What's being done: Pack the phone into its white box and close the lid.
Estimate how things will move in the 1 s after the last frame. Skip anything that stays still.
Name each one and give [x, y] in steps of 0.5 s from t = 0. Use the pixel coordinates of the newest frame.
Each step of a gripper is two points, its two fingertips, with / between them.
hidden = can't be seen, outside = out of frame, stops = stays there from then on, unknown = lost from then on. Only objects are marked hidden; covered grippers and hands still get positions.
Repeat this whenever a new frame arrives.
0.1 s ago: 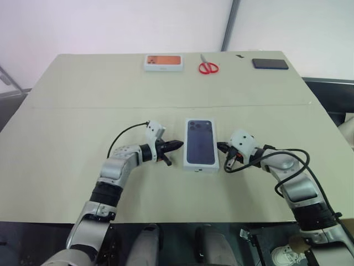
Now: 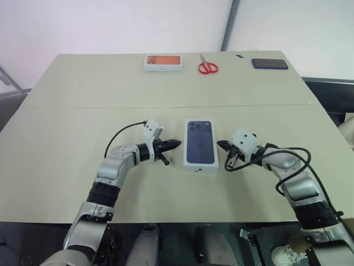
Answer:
right gripper: [217, 142]/[217, 144] [211, 143]/[212, 145] [205, 144]/[206, 146]

